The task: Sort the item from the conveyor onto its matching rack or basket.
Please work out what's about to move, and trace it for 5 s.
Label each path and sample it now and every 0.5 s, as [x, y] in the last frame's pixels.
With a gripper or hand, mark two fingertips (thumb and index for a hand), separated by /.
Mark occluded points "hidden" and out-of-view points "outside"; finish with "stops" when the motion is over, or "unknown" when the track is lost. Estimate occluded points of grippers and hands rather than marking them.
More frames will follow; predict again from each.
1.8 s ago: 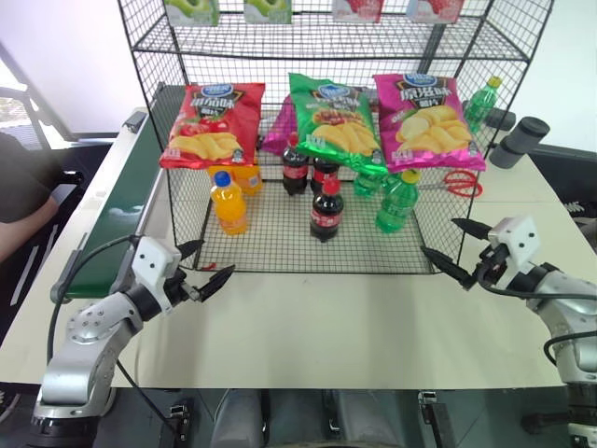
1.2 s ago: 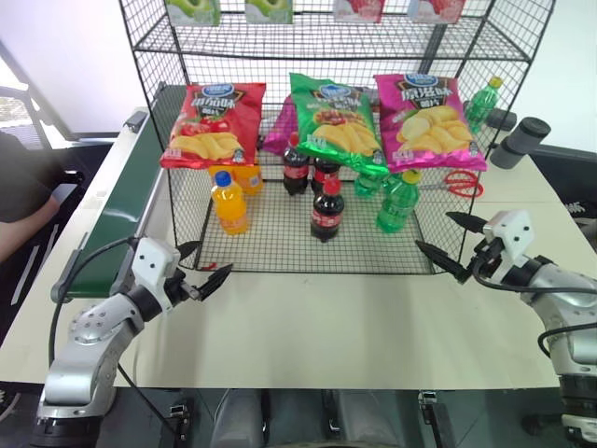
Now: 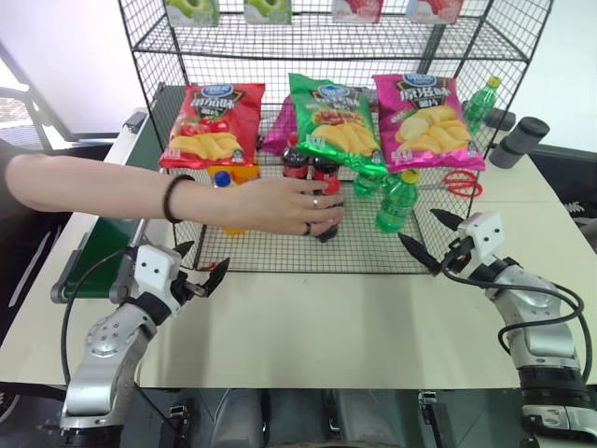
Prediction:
cola bottle with red cap: [326, 211] [321, 208] [212, 198] [86, 67] [139, 81] [155, 91] [147, 100] [139, 110] [132, 123] [125, 138] [115, 155]
left gripper: [194, 241]/[229, 258] [196, 244]/[231, 259] [192, 247]/[228, 263] [182, 244]/[219, 256] [117, 239]/[175, 240] [76, 234]/[149, 231] [52, 232]/[129, 227] [28, 230]/[108, 223] [36, 230]/[118, 223] [42, 230]/[123, 225] [46, 230]/[127, 225]
right gripper: [430, 210]/[397, 232] [401, 220]/[372, 245] [360, 225]/[334, 254] [345, 227]/[318, 257] [338, 221]/[312, 249] [333, 219]/[307, 247] [329, 218]/[304, 247] [325, 217]/[300, 247] stops
human hand: [312, 191]/[329, 185] [317, 181]/[331, 178] [179, 169]/[204, 137] [50, 38]/[76, 33] [109, 48]/[136, 37] [113, 47]/[144, 33] outside outside outside outside outside

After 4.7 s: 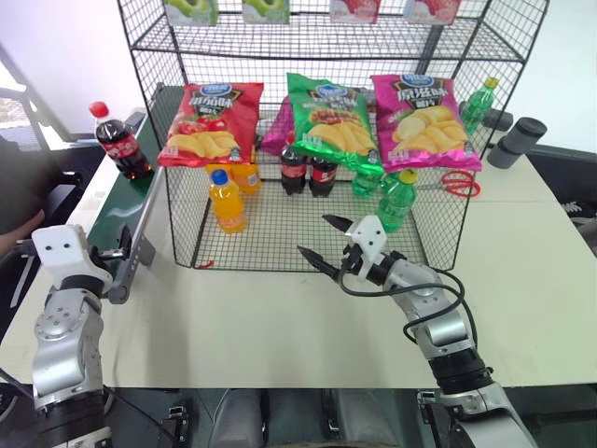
cola bottle with red cap: [121, 145] [111, 162] [101, 179] [89, 202] [75, 227] [71, 235] [133, 206] [234, 240] [272, 259] [280, 263] [281, 269]
left gripper: [45, 230]/[126, 225] [47, 230]/[128, 225] [50, 230]/[130, 225] [44, 234]/[121, 223] [40, 238]/[111, 229] [53, 237]/[109, 231] [140, 212]/[179, 220] [246, 246]/[266, 268] [286, 265]/[295, 291] [292, 269]/[302, 297] [295, 254]/[306, 298]
right gripper: [322, 216]/[297, 245] [320, 216]/[295, 246] [318, 216]/[294, 247] [316, 218]/[292, 249] [315, 218]/[292, 250] [315, 219]/[292, 251] [305, 216]/[289, 254] [294, 219]/[283, 259] [288, 234]/[276, 272] [284, 240]/[272, 275] [277, 249]/[267, 280]

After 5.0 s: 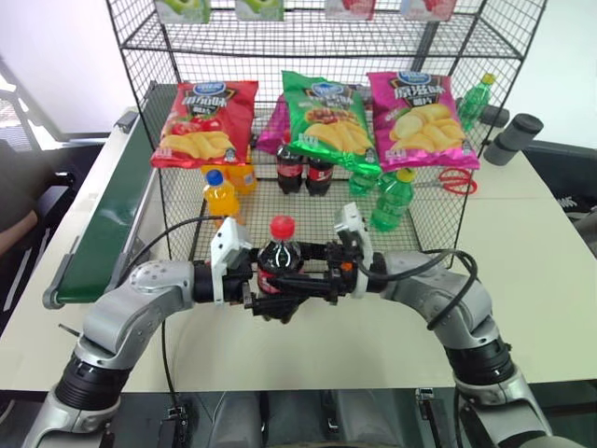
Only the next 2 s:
cola bottle with red cap: [281, 269] [298, 230] [313, 218] [315, 209] [313, 207]
left gripper: [295, 254]/[306, 298] [231, 257]/[256, 286] [219, 227]/[252, 255] [229, 233]/[259, 261] [233, 237]/[263, 264]
right gripper: [277, 249]/[267, 280] [298, 210]/[282, 233] [319, 209]/[300, 227] [331, 198]/[306, 220] [340, 190]/[311, 217]

